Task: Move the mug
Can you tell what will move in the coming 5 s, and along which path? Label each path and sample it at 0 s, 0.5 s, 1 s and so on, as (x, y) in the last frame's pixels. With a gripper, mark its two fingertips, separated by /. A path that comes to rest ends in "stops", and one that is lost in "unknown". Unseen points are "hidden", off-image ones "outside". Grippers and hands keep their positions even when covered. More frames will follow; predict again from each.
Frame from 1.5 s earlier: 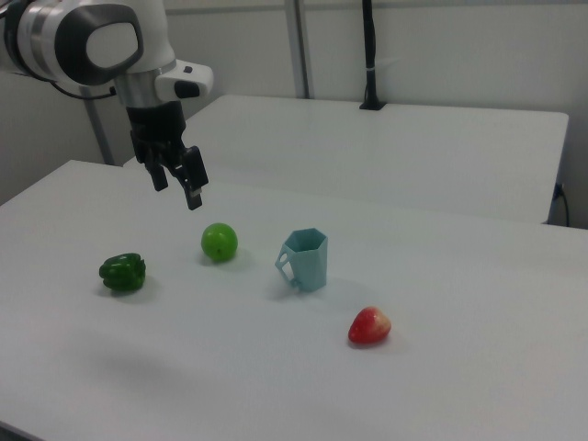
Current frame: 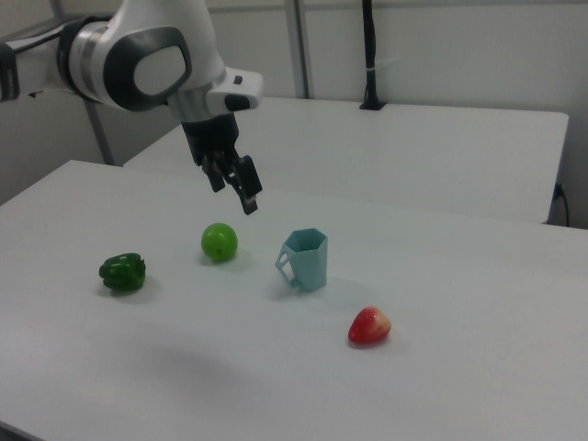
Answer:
light blue hexagonal mug: (304, 260) (304, 260) (304, 260) (304, 260) (304, 260) (304, 260) (308, 259) (328, 251) (348, 244) (370, 246) (407, 332)
gripper: (252, 211)/(223, 191) (271, 234)/(248, 210) (282, 256)/(262, 233) (289, 272)/(271, 251) (292, 273)/(276, 257) (293, 274)/(280, 260) (292, 273)/(284, 265) (293, 268)/(287, 261) (298, 225)/(292, 218) (354, 262)/(349, 253) (390, 357)/(386, 345)

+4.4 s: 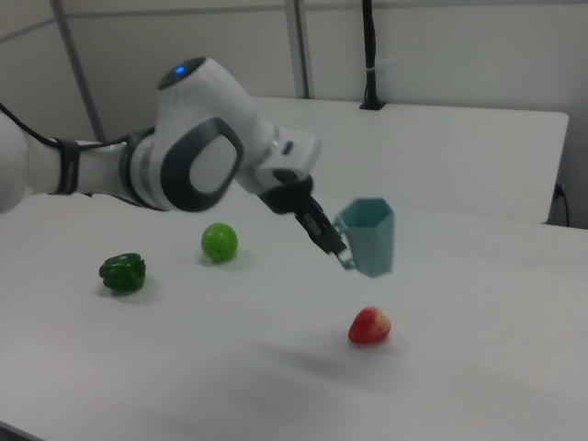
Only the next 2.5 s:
light blue hexagonal mug: (367, 237) (403, 323) (415, 358) stops
gripper: (344, 251)/(339, 242) (389, 353)/(384, 341) (391, 372)/(387, 360) (393, 379)/(380, 346) (318, 291)/(304, 264) (206, 213)/(181, 194)

